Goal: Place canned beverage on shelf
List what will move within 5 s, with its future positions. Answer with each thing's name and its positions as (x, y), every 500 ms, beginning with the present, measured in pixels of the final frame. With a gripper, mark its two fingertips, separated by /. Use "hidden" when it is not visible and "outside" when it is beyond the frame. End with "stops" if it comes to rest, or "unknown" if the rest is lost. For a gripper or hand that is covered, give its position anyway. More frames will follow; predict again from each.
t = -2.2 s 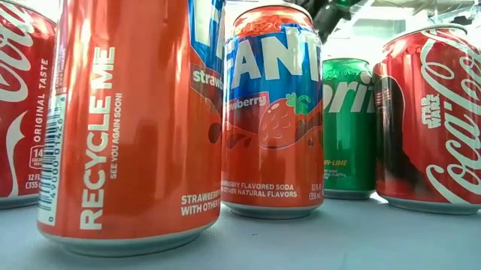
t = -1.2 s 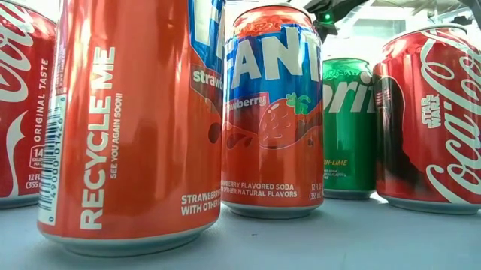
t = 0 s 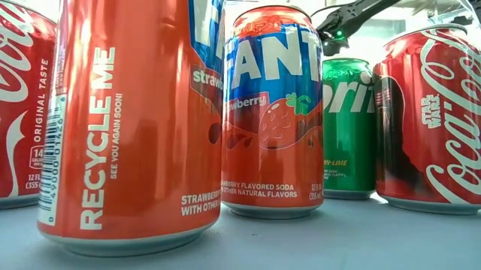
right gripper: (299, 110)/(308, 110) (299, 110)/(308, 110) (299, 110)/(308, 110) (299, 110)/(308, 110) (299, 109)/(308, 109) (299, 108)/(308, 108) (298, 108)/(307, 108) (298, 107)/(307, 107) (297, 104)/(306, 104) (297, 98)/(307, 98) (302, 93)/(313, 93)

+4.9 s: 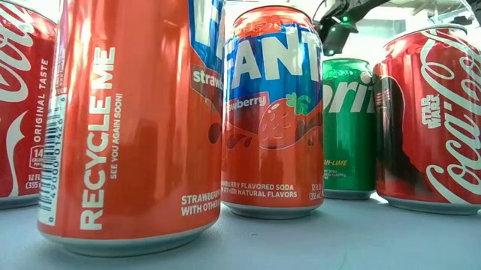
left gripper: outside outside outside outside outside outside outside (272, 1)/(257, 22) (265, 4)/(257, 29) (275, 12)/(266, 31) (277, 0)/(266, 21)
right gripper: (302, 93)/(313, 93) outside outside (392, 12)/(385, 0) (398, 8)/(391, 0) outside outside outside outside outside outside

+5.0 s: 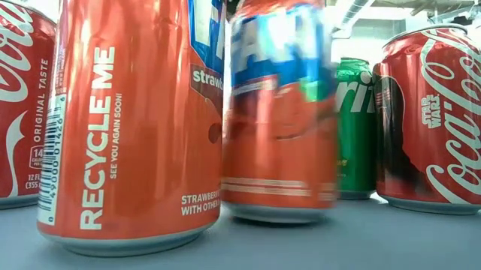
red strawberry Fanta can: (279, 105) (260, 98) (281, 76) (284, 91) (276, 95) (280, 99) (282, 110) (284, 119) (284, 122) (285, 125) (285, 127)
left gripper: (277, 0)/(266, 21) (263, 22)/(257, 34) (283, 33)/(272, 39) (283, 61)/(274, 64) (275, 70)/(266, 73) (279, 75)/(271, 78) (283, 86)/(275, 88) (286, 95)/(279, 95) (287, 95)/(284, 92) (287, 95)/(288, 90) (271, 66)/(274, 58)
right gripper: outside outside outside outside (367, 15)/(361, 4) (361, 19)/(352, 9) (361, 19)/(352, 9) (361, 19)/(352, 9) (360, 19)/(351, 9) (360, 19)/(351, 9) (340, 24)/(333, 14)

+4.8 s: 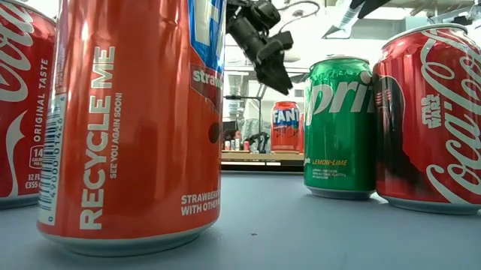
left gripper: (287, 94)/(291, 88) (247, 24)/(249, 13) outside outside outside outside outside outside outside outside outside
right gripper: (359, 19)/(351, 9) (311, 32)/(307, 22) (300, 54)/(296, 46) (290, 77)/(285, 70) (279, 100)/(274, 94) (279, 102)/(274, 97) stops

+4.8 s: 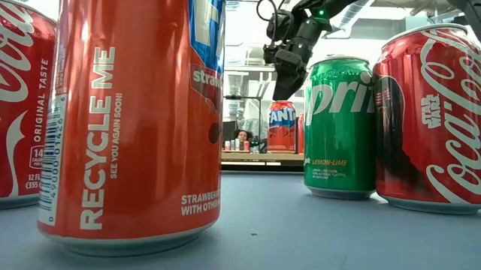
red strawberry Fanta can: (281, 127) (281, 127) (281, 127) (281, 127) (281, 127) (285, 127) (303, 127) (311, 127) (313, 127) hidden hidden
right gripper: (279, 103)/(273, 99) (282, 102)/(274, 99) (285, 102)/(276, 99) (283, 100)/(275, 96) (285, 106)/(272, 107) (287, 108)/(277, 111) (306, 109)/(299, 110) (314, 108)/(308, 110) (321, 107)/(315, 108) (326, 106)/(320, 108) (328, 109)/(322, 111)

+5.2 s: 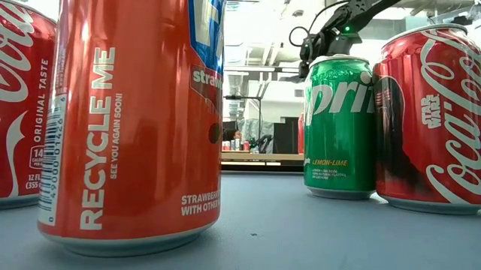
right gripper: (329, 110)/(323, 112) (328, 110)/(322, 112) (327, 108)/(319, 109) (326, 106)/(316, 107) (321, 95)/(305, 95) (324, 96)/(309, 96) (329, 104)/(318, 104) (329, 105)/(318, 106) (332, 73)/(324, 76) outside outside

